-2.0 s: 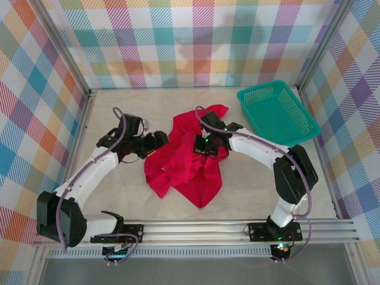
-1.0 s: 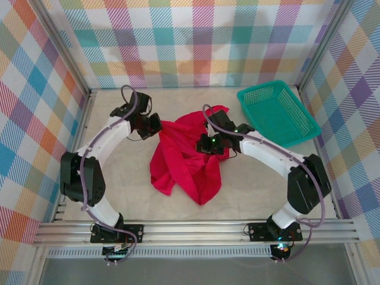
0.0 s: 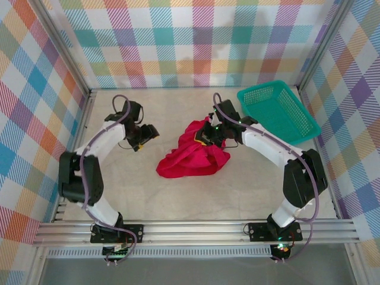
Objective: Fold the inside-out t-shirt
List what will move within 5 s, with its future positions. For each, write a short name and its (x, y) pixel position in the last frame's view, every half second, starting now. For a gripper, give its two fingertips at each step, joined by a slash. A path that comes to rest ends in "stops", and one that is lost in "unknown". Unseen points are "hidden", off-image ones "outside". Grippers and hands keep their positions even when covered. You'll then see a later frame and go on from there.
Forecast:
red t-shirt: (197, 153) (197, 151) (198, 150) (196, 139) (191, 147) (188, 150) (180, 143) (182, 154) (186, 159) stops
robot's left gripper: (144, 146)/(156, 137) (180, 149)/(194, 145) (191, 148)/(196, 146) (187, 117)/(187, 117) (176, 117)/(176, 116) (173, 121)/(174, 121) (153, 111)/(153, 110) (139, 133)/(139, 133) (155, 140)/(169, 137) (178, 158)/(190, 158) (180, 139)/(180, 139)
robot's right gripper: (196, 139)/(196, 140) (204, 133)/(215, 140) (212, 147)/(221, 152) (216, 123)/(217, 123) (224, 121)/(229, 123) (196, 162)/(209, 165) (189, 156)/(189, 157) (233, 171)/(233, 171) (225, 164)/(234, 168) (210, 173)/(220, 176) (192, 166)/(203, 168)

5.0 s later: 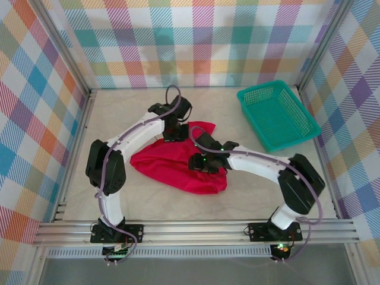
red t-shirt: (185, 161) (187, 165) (190, 170) (192, 172) (191, 171) (192, 131) (191, 144) (189, 149) (187, 147) (192, 143) (184, 149)
robot's left gripper: (180, 140)/(180, 140) (164, 147)/(175, 145) (178, 157)/(182, 156) (186, 168)/(193, 167) (191, 165)/(191, 165) (193, 94)/(194, 94) (173, 136)/(173, 136) (173, 137)/(173, 137) (167, 135)/(168, 134) (159, 134)/(159, 134) (157, 137)/(158, 137)
robot's right gripper: (192, 166)/(203, 168) (196, 160)/(196, 160) (206, 148)/(206, 148) (212, 153)/(213, 153) (212, 154)/(213, 154) (225, 141)/(226, 141) (230, 140)/(232, 142) (202, 156)/(211, 159) (203, 145)/(203, 146) (226, 117)/(226, 118) (213, 122)/(223, 126)

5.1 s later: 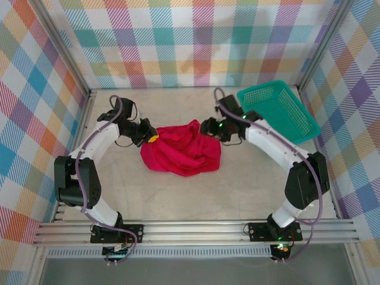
red t-shirt: (183, 150) (180, 153) (184, 149) (189, 147) (190, 147) (190, 147) (192, 128) (178, 140) (186, 156) (189, 159) (190, 159)
robot's left gripper: (157, 137)/(158, 137) (153, 146)/(157, 141) (145, 153)/(152, 147) (142, 161)/(152, 153) (138, 170)/(150, 162) (147, 169)/(155, 162) (133, 126)/(133, 126) (108, 101)/(108, 100) (135, 151)/(141, 147) (142, 177)/(146, 175) (149, 173)/(150, 173)
robot's right gripper: (202, 132)/(211, 135) (176, 148)/(181, 150) (184, 117)/(185, 118) (228, 104)/(234, 109) (210, 146)/(221, 150) (210, 150)/(213, 152) (221, 107)/(221, 107) (241, 110)/(241, 110) (233, 133)/(234, 133) (234, 131)/(234, 131) (232, 130)/(233, 130)

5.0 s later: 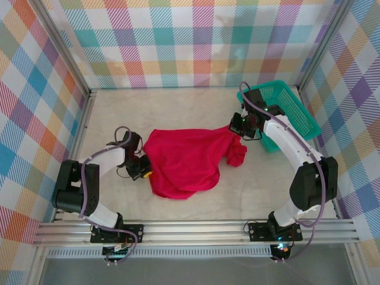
red t-shirt: (190, 159) (191, 123) (181, 120) (173, 150) (176, 160) (177, 161) (181, 164) (185, 165) stops
robot's left gripper: (150, 174)/(150, 173) (98, 105)/(98, 105) (80, 75)/(80, 74) (99, 106)/(99, 106) (154, 132)/(164, 127) (192, 159)/(202, 158) (208, 164)/(209, 164) (197, 134)/(197, 134) (190, 156)/(190, 156) (189, 153)/(189, 153) (187, 147)/(187, 147)
robot's right gripper: (232, 130)/(233, 130) (271, 109)/(271, 109) (265, 101)/(266, 101) (249, 124)/(249, 124) (222, 141)/(231, 146) (226, 166)/(226, 166) (230, 169)/(230, 169) (234, 175)/(234, 175) (221, 160)/(227, 164) (211, 159)/(212, 159) (224, 158)/(224, 158)

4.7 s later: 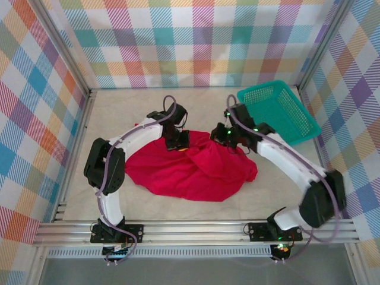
robot's left gripper: (186, 148)/(186, 148) (188, 149)/(188, 149) (191, 155)/(200, 155) (207, 164)/(207, 164) (190, 149)/(190, 149) (186, 168)/(186, 168) (186, 166)/(186, 166) (182, 162)/(183, 162) (171, 133)/(180, 130) (122, 167)/(130, 159) (121, 168)/(129, 159)
robot's right gripper: (212, 138)/(212, 138) (230, 175)/(231, 175) (226, 169)/(226, 169) (226, 169)/(226, 169) (224, 170)/(224, 170) (212, 165)/(219, 168) (204, 164)/(209, 165) (211, 153)/(212, 153) (252, 132)/(253, 132) (251, 133)/(252, 133) (247, 134)/(247, 134)

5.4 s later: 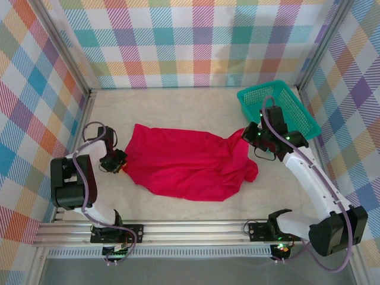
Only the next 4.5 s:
red t-shirt: (188, 163) (181, 154) (175, 145) (168, 136) (168, 156) (169, 160) (169, 159) (168, 157) (166, 155) (164, 154)
robot's left gripper: (122, 168)/(124, 166) (89, 99)/(89, 99) (34, 60)/(34, 60) (80, 74)/(80, 73) (123, 130)/(131, 122) (157, 185)/(169, 181) (160, 188)/(167, 186) (140, 153)/(140, 153) (137, 157)/(137, 157) (134, 165)/(142, 160)
robot's right gripper: (245, 134)/(245, 134) (263, 75)/(263, 75) (302, 63)/(303, 63) (264, 63)/(264, 63) (219, 115)/(229, 118) (209, 184)/(216, 184) (209, 185)/(210, 185) (228, 170)/(229, 171) (238, 169)/(238, 169) (226, 158)/(237, 162)

